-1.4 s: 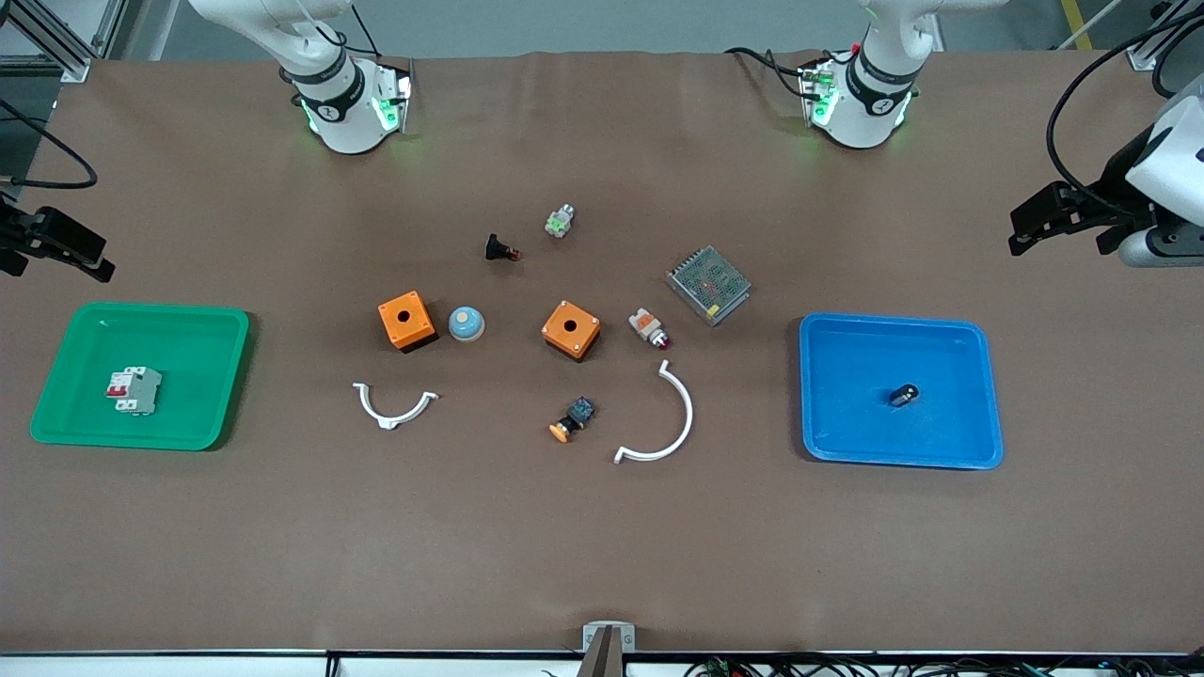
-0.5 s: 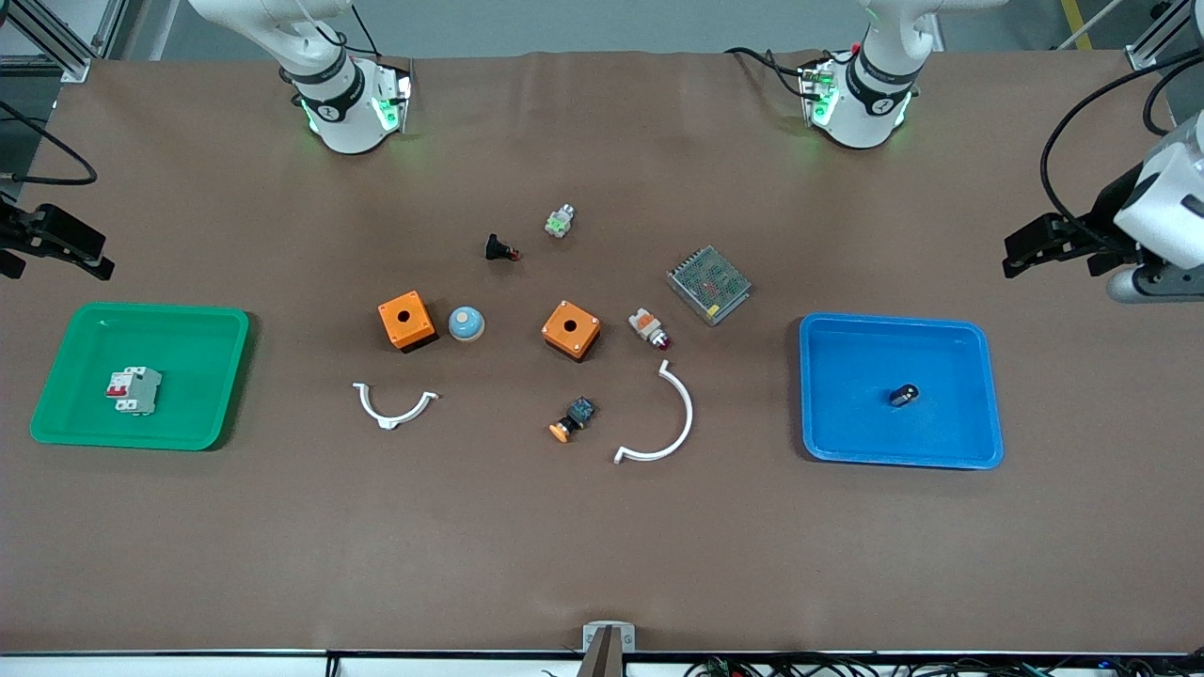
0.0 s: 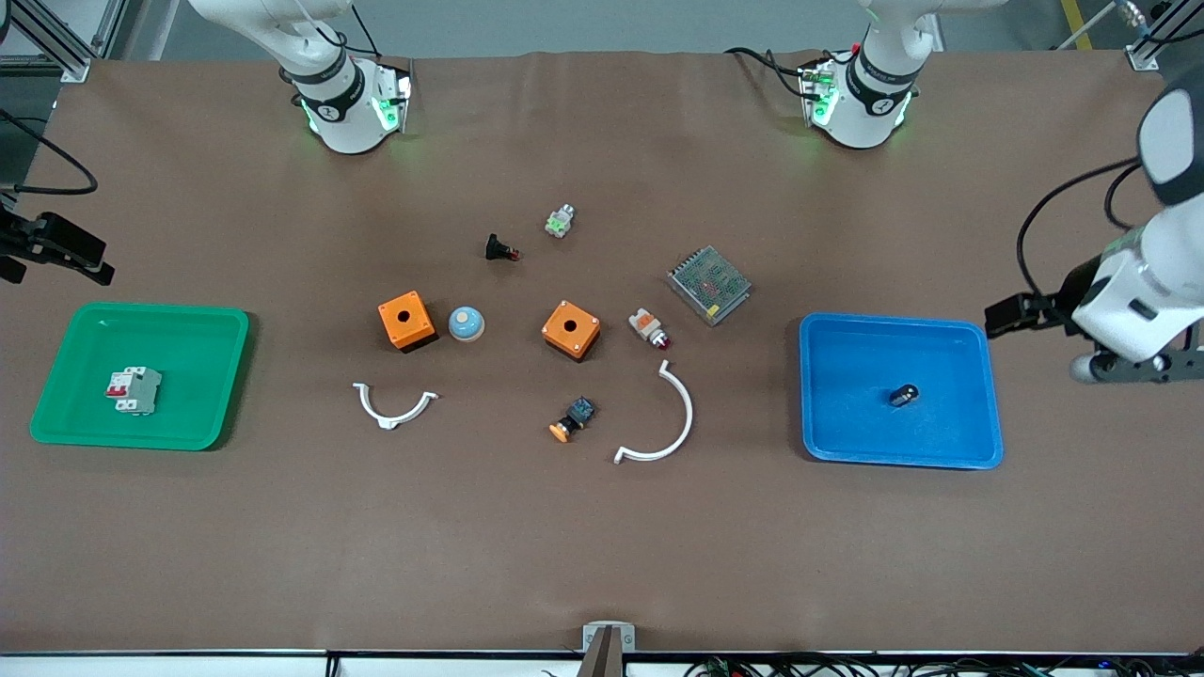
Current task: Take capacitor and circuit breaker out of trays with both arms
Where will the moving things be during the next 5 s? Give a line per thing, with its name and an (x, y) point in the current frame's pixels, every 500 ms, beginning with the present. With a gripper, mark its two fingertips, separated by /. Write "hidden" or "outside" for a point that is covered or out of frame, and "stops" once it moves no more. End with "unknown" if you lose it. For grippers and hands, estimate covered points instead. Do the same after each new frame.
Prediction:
small black capacitor: (903, 395) (903, 395) (903, 395) (903, 395) (903, 395) (903, 395) (902, 395) (901, 395) (867, 386) (828, 375) (757, 365)
white and red circuit breaker: (134, 389) (134, 389) (134, 389) (134, 389) (134, 389) (134, 389) (134, 389) (134, 389) (134, 389) (134, 389) (135, 358)
robot's left gripper: (992, 331)/(1064, 328) (967, 382)/(1031, 376) (932, 408)/(985, 402) (906, 397)/(950, 393) (900, 401)/(939, 397) (894, 401)/(928, 398) (891, 398)/(919, 395) (895, 397)/(913, 395) (905, 407)/(924, 405) (839, 386)/(858, 384) (751, 372)/(770, 368)
robot's right gripper: (25, 276)/(107, 278) (14, 283)/(95, 290) outside/(51, 316) (18, 362)/(78, 357) (57, 385)/(112, 380) (85, 394)/(136, 390) (98, 397)/(139, 393) (107, 393)/(144, 390) (124, 386)/(146, 383) (121, 390)/(141, 387) (98, 359)/(121, 354)

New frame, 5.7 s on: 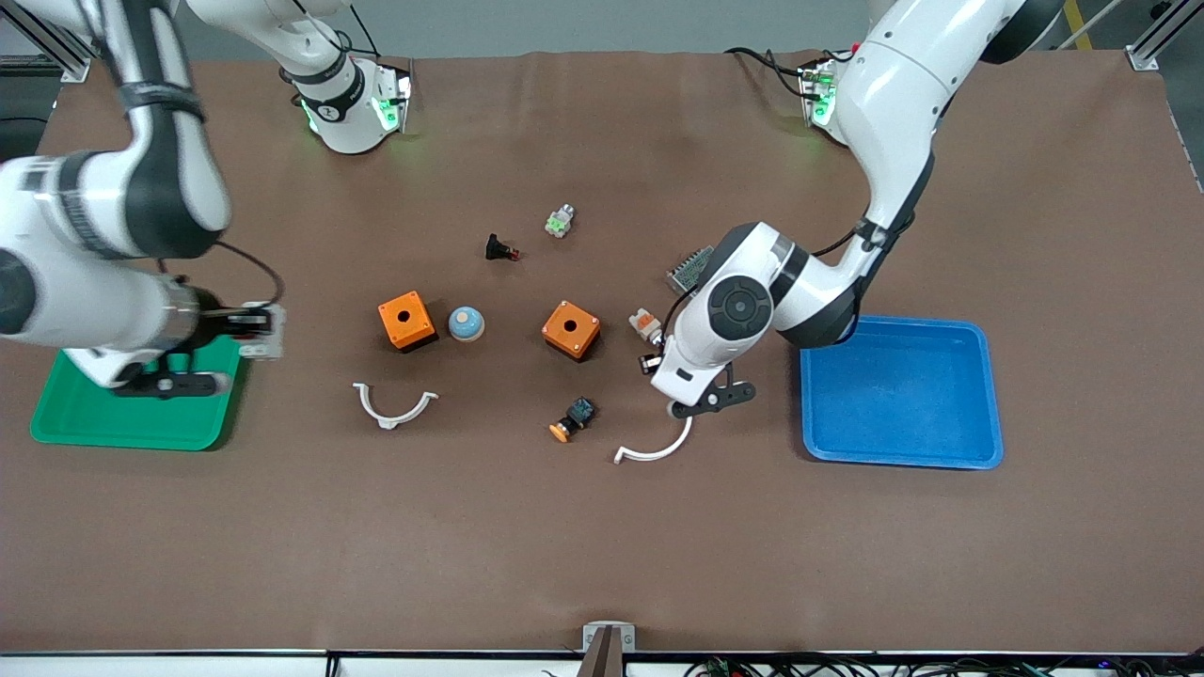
small black capacitor: (651, 363) (645, 378) (640, 392) stops
white and red circuit breaker: (260, 331) (367, 334) (474, 337) (511, 338) stops
robot's left gripper: (661, 369)/(679, 364) (636, 394)/(654, 389) (632, 403)/(660, 396) (668, 420)/(721, 407) (827, 410)/(891, 396) (965, 355)/(1042, 345) (1028, 298)/(1114, 290) (1036, 255)/(1123, 251) (1026, 245)/(1110, 243) (1019, 245)/(1101, 244) (1011, 244)/(1092, 243)
robot's right gripper: (243, 327)/(269, 327) (417, 305)/(441, 309) (491, 319)/(512, 324) (500, 330)/(520, 334) (502, 331)/(522, 335) (495, 320)/(525, 327) (430, 263)/(487, 272) (272, 224)/(336, 229) (116, 225)/(184, 225) (53, 223)/(130, 224) (41, 244)/(121, 246)

